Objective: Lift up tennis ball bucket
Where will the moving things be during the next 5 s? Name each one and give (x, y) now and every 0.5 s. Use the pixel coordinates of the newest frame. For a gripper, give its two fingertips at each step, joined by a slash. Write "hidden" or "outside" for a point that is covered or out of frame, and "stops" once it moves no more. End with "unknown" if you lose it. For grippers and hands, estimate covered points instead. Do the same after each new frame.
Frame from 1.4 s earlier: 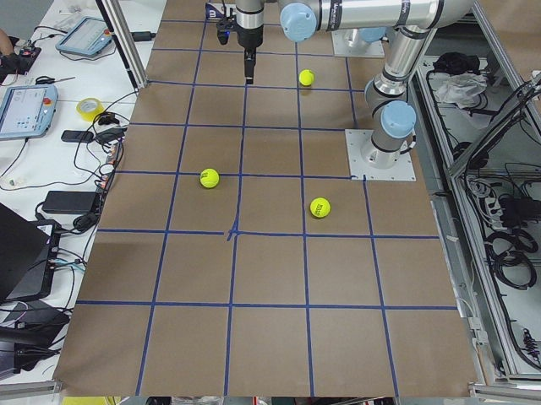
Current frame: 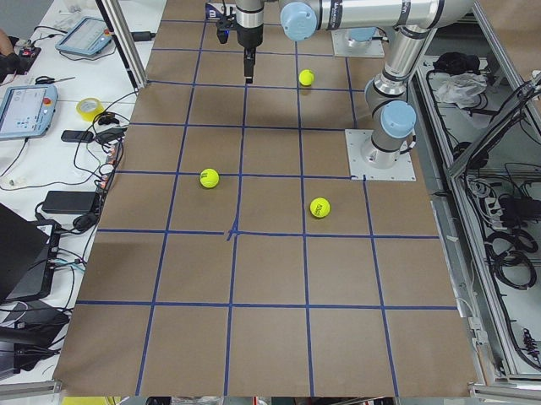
white and blue tennis ball can: (222, 11) (222, 11) (222, 11) (222, 11) (222, 11) (222, 11) (222, 11) (222, 11) (220, 12) (217, 13) (216, 28)
robot's right gripper: outside (223, 2)/outside (224, 10)/(226, 1) (223, 14)/(226, 5) (224, 18)/(227, 9) (225, 21)/(228, 12) (225, 22)/(228, 13) (225, 21)/(228, 14) (224, 20)/(226, 13) (221, 22)/(220, 15) (220, 38)/(214, 31)

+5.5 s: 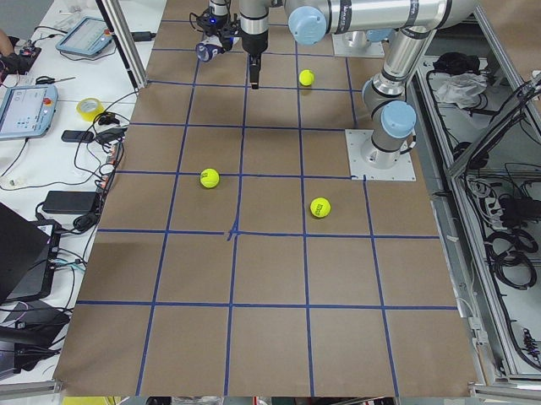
white and blue tennis ball can: (214, 46) (224, 66) (234, 85) (237, 93) (240, 100) stops
robot's left gripper: (255, 89)/(256, 71) (255, 97)/(256, 78) (256, 98)/(256, 79) (256, 98)/(257, 79) (257, 99)/(257, 80) (257, 99)/(257, 80) (257, 99)/(258, 81) (257, 100)/(258, 81) (256, 99)/(257, 80) (252, 102)/(253, 81) (246, 107)/(247, 85)
robot's right gripper: (224, 55)/(213, 48) (230, 66)/(217, 61) (243, 89)/(229, 87) (249, 102)/(235, 100) (248, 104)/(234, 103) (250, 103)/(231, 100) (245, 97)/(226, 93) (238, 72)/(218, 67) (241, 34)/(222, 28) outside outside

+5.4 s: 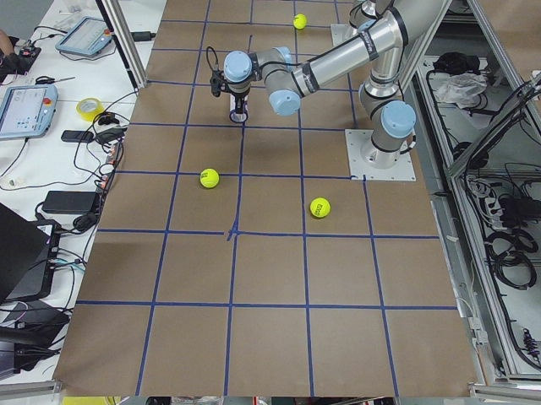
white and blue tennis ball can: (238, 100) (238, 100) (238, 99) (238, 99) (237, 98) (226, 95) (218, 94) (219, 95) stops
robot's left gripper: (241, 109)/(242, 87) (239, 115)/(239, 93) (242, 115)/(242, 94) (244, 114)/(244, 95) (240, 107)/(240, 100) (227, 102)/(227, 98) (218, 86)/(218, 86) (221, 81)/(221, 81) (227, 80)/(227, 80) stops

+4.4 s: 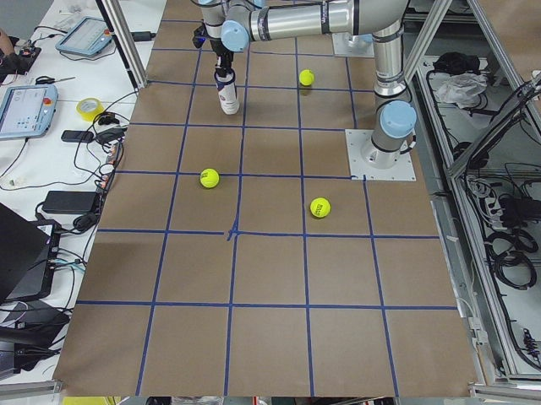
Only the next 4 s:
robot's left gripper: (230, 77)/(230, 77) (227, 78)/(227, 78) (225, 81)/(227, 75) (221, 77)/(229, 62) (219, 64)/(226, 49) (226, 68)/(230, 50) (238, 73)/(240, 54) (252, 75)/(251, 57) (255, 77)/(253, 59)

